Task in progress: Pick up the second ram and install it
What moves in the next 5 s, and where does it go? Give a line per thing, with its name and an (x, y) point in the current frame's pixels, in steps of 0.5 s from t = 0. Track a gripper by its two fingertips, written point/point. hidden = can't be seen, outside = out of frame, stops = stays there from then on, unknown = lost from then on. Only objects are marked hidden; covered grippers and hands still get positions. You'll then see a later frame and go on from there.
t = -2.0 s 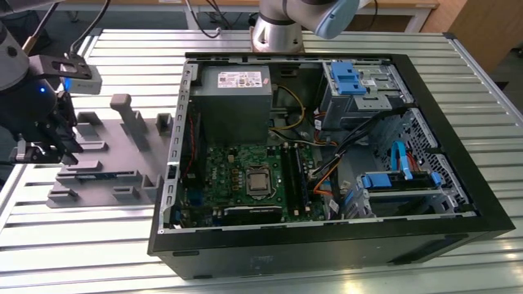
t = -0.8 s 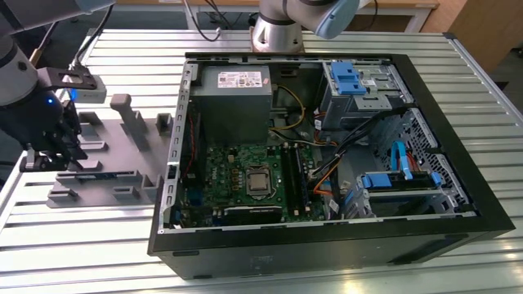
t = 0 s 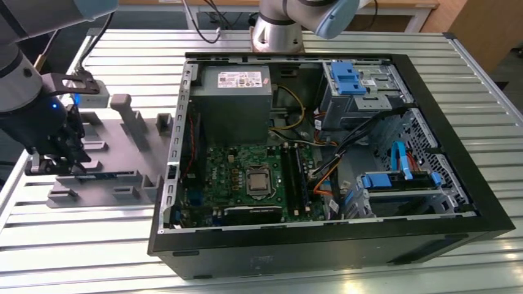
gripper: (84, 163)/(80, 173) (84, 163)/(80, 174) (84, 164)/(81, 174) (86, 166)/(82, 176) (88, 168)/(84, 178) (90, 170)/(86, 180) stops

